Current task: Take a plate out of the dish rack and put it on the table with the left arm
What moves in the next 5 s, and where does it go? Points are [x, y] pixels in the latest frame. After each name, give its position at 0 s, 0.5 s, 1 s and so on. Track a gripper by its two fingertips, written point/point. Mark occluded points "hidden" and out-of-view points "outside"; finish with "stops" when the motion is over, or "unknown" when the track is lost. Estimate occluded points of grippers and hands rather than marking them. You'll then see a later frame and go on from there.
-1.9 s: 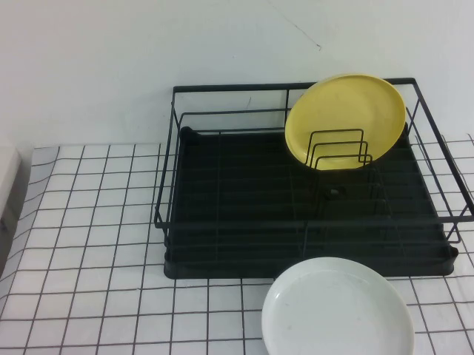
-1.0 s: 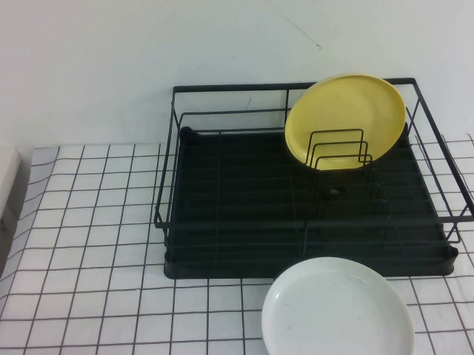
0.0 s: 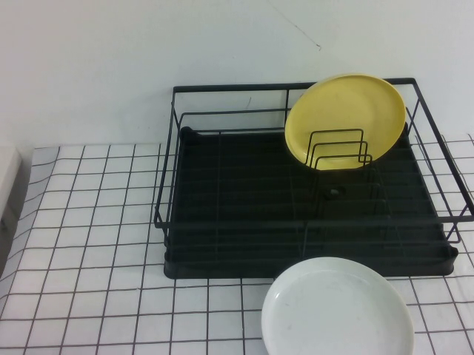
yellow plate: [345, 122] [345, 122] [345, 122] [345, 122] [345, 122] [345, 122] [345, 122] [345, 122] [344, 121] [348, 98] [362, 86]
robot's left gripper: outside outside outside outside [159, 117]/[159, 117] [264, 105]/[282, 138] [279, 94]/[299, 122] [290, 85]/[310, 108] [296, 104]/[299, 108] [306, 70]/[308, 72] [313, 20]/[314, 20]

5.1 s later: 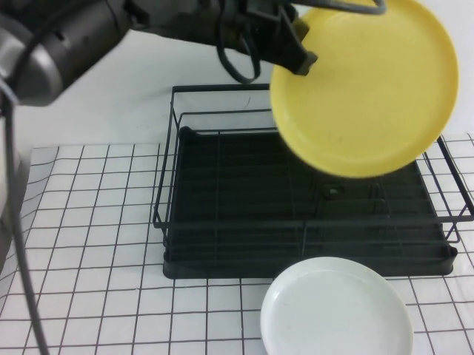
yellow plate: [364, 84] [330, 243] [338, 319] [341, 308] [338, 322] stops
robot's left gripper: [303, 36]/[303, 36] [267, 178]/[268, 179] [271, 283]/[271, 283] [274, 276]/[275, 276] [265, 266]/[290, 279] [265, 207]/[265, 207] [254, 181]/[254, 181] [201, 172]/[201, 172] outside [7, 333]/[8, 333] outside

